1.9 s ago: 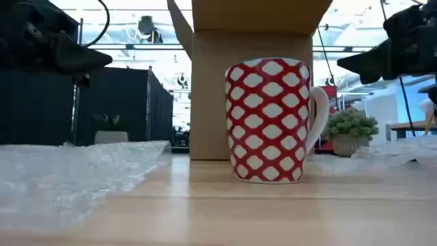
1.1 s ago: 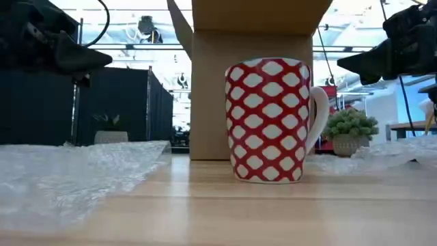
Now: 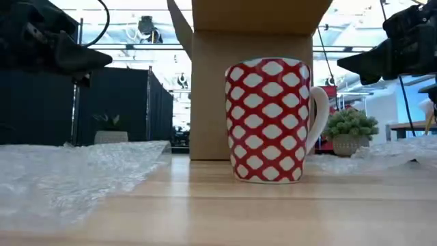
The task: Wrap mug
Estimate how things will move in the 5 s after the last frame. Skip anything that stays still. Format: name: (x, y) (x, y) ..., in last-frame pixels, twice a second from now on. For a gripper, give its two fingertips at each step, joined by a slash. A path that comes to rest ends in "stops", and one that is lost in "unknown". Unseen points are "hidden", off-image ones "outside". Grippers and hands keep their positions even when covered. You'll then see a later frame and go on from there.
clear bubble wrap sheet: (386, 157) (386, 157) (386, 157) (386, 157) (386, 157) (387, 156) (385, 141) (397, 118) (420, 92) (424, 118) (429, 143)
open cardboard box: (251, 82) (251, 82) (251, 82) (251, 84) (247, 90) (249, 90) (245, 85) (242, 82) stops
right gripper: (337, 61)/(337, 64) (336, 44)/(337, 47) (347, 56)/(350, 58) (355, 125)/(360, 124) (366, 152)/(376, 149) (366, 157)/(371, 155) (361, 119)/(365, 118) outside outside outside outside

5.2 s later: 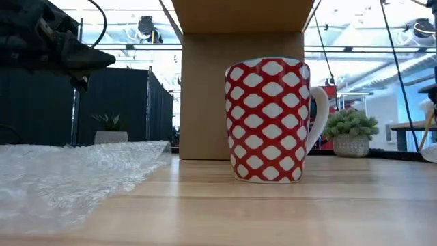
clear bubble wrap sheet: (431, 153) (432, 154) hidden hidden hidden hidden (379, 61) (376, 55) (362, 79) stops
left gripper: (115, 58)/(115, 61) (115, 58)/(115, 61) (115, 58)/(115, 61) (116, 58)/(116, 61) (116, 58)/(116, 61) (131, 29)/(131, 31) (147, 0)/(147, 1) (179, 0)/(182, 0) (190, 0)/(195, 3) (203, 0)/(207, 2) (217, 0)/(219, 0)

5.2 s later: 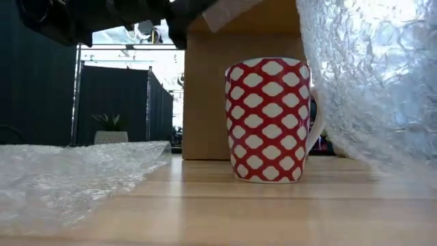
clear bubble wrap sheet: (365, 79) (365, 81) (363, 83) (353, 84) (346, 84) (348, 82) (348, 82) (349, 80) (347, 79) (341, 81) (334, 84)
open cardboard box: (245, 82) (245, 82) (245, 82) (245, 82) (245, 82) (246, 85) (252, 88) (256, 83) stops
left gripper: (223, 0)/(224, 0) (222, 0)/(224, 0) (220, 0)/(221, 0) outside outside (179, 17)/(183, 27) (222, 45)/(221, 78) (251, 18)/(240, 60) (248, 21)/(245, 34) outside outside

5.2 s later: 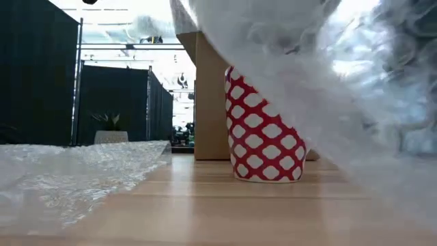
red and white lattice mug: (272, 120) (272, 120) (272, 120) (272, 120) (272, 120) (272, 120) (272, 120) (272, 120) (277, 120) (305, 122) (355, 127)
clear bubble wrap sheet: (331, 85) (268, 105) (224, 119) (214, 130) (219, 143) (220, 149) (216, 147) (215, 147) (215, 147) (214, 151) (212, 160)
left gripper: outside (72, 10)/(75, 12) (58, 21)/(62, 22) (55, 52)/(60, 53) (66, 94)/(70, 95) (60, 128)/(65, 128) (30, 149)/(35, 149) (24, 154)/(29, 154) (24, 154)/(29, 154) (27, 156)/(31, 156) (29, 159)/(33, 159)
right gripper: outside (318, 19)/(314, 16) outside outside outside outside (330, 61)/(318, 55) (318, 84)/(302, 60) (316, 97)/(301, 74) (341, 104)/(336, 98) (391, 112)/(391, 115)

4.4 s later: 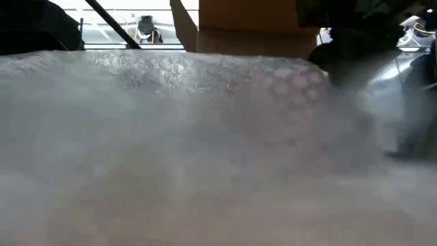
red and white lattice mug: (292, 120) (350, 127) (366, 127) (351, 130) stops
clear bubble wrap sheet: (215, 149) (212, 159) (212, 163) (212, 165) (216, 175) (218, 183) (218, 181) (221, 174) stops
left gripper: (26, 156)/(31, 156) (29, 159)/(33, 159) (29, 159)/(34, 159) (31, 159)/(37, 159) (39, 161)/(49, 160) (44, 162)/(59, 159) (39, 158)/(66, 153) (44, 159)/(72, 154) (40, 162)/(54, 159) (30, 161)/(36, 161) (29, 161)/(34, 161)
right gripper: (328, 104)/(320, 94) (385, 107)/(388, 112) (407, 126)/(402, 121) (408, 126)/(397, 113) outside outside outside outside outside (341, 83)/(339, 42) (346, 104)/(346, 78)

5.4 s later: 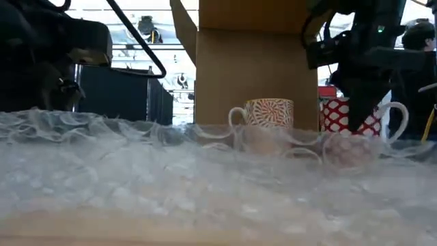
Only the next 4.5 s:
red and white lattice mug: (354, 131) (340, 104) (328, 88) (330, 112) (326, 115) stops
clear bubble wrap sheet: (222, 174) (222, 175) (222, 175) (222, 173) (222, 176) (222, 176) (222, 177) (222, 179) (226, 184) (247, 178)
left gripper: (31, 163)/(36, 163) (31, 163)/(37, 163) (32, 163)/(38, 163) (32, 163)/(37, 163) (30, 163)/(36, 163) (29, 163)/(34, 163) (29, 163)/(34, 163) (29, 163)/(34, 163) (34, 159)/(56, 156) (83, 119)/(99, 97)
right gripper: (353, 132)/(355, 126) (343, 100)/(342, 95) (336, 82)/(331, 75) (341, 94)/(323, 80) (330, 42)/(305, 20) outside outside outside outside outside

